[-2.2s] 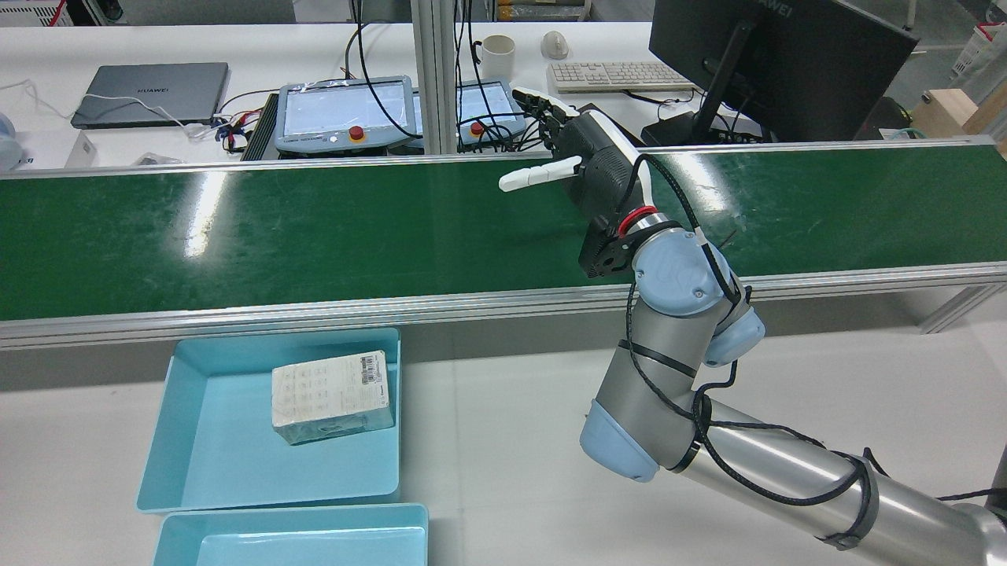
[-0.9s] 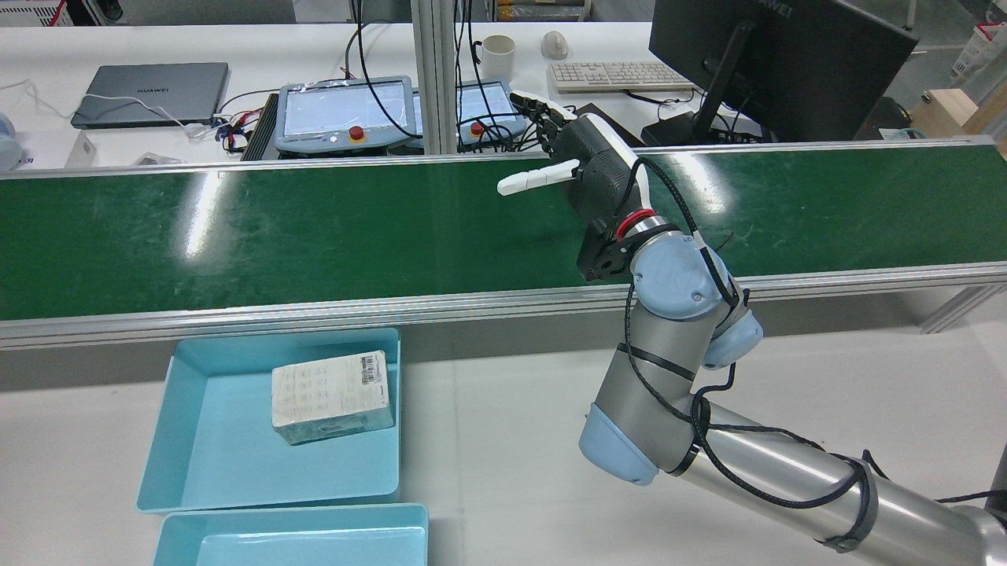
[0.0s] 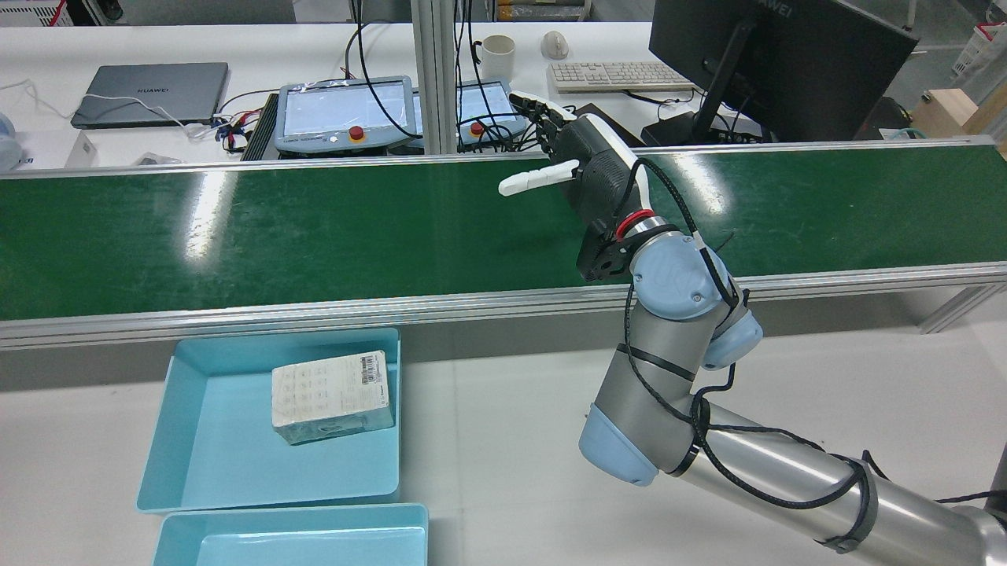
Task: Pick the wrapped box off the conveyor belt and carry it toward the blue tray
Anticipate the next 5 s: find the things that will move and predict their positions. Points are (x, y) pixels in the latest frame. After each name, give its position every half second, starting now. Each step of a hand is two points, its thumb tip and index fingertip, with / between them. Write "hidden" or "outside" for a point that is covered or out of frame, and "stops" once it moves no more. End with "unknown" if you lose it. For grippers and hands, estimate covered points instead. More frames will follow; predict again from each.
plastic-wrapped white box: hidden (5, 234) (19, 221) (36, 210) (61, 203) (95, 200) (135, 197) (178, 195) (221, 193) (265, 192) (308, 190)
black and white robot hand: (502, 189)/(511, 96) (481, 200)/(486, 110) (482, 201)/(483, 108) (482, 199)/(481, 106) (479, 198)/(479, 108) (477, 200)/(477, 110) (477, 197)/(477, 106) (478, 188)/(479, 98) (485, 180)/(481, 88) (487, 191)/(482, 98) (481, 202)/(479, 113)

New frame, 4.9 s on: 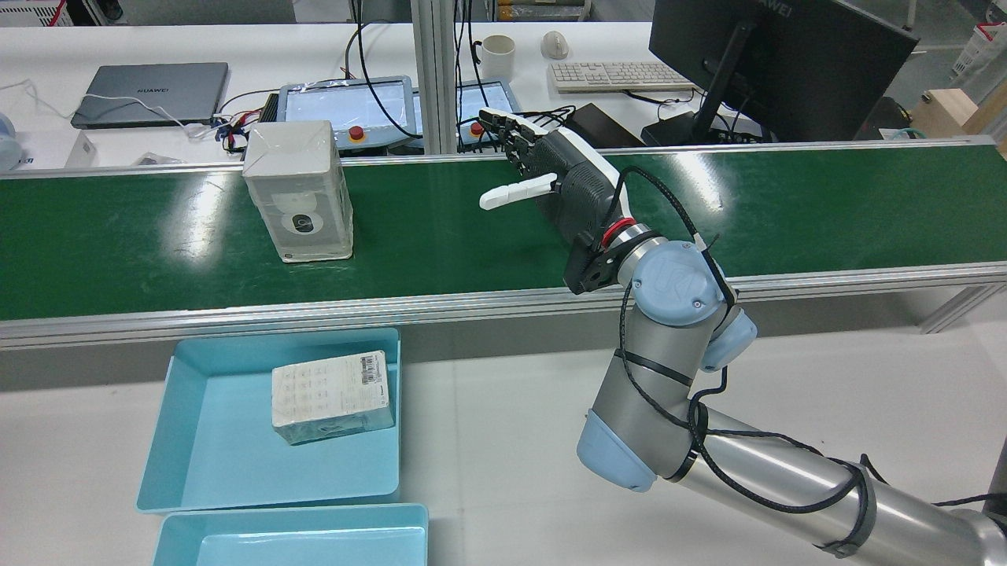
plastic-wrapped white box: (299, 190) (342, 188) (385, 187) (426, 185) (465, 183) (475, 177) (450, 178) (377, 217) (287, 281) (223, 334) (158, 387)
black and white robot hand: (481, 201)/(480, 112) (478, 207)/(476, 118) (475, 213)/(471, 124) (474, 218)/(470, 128) (471, 218)/(473, 133) (470, 206)/(474, 130) (455, 184)/(450, 119) (382, 202)/(369, 138) (286, 272)/(277, 187) (238, 314)/(223, 208) (191, 356)/(170, 228)

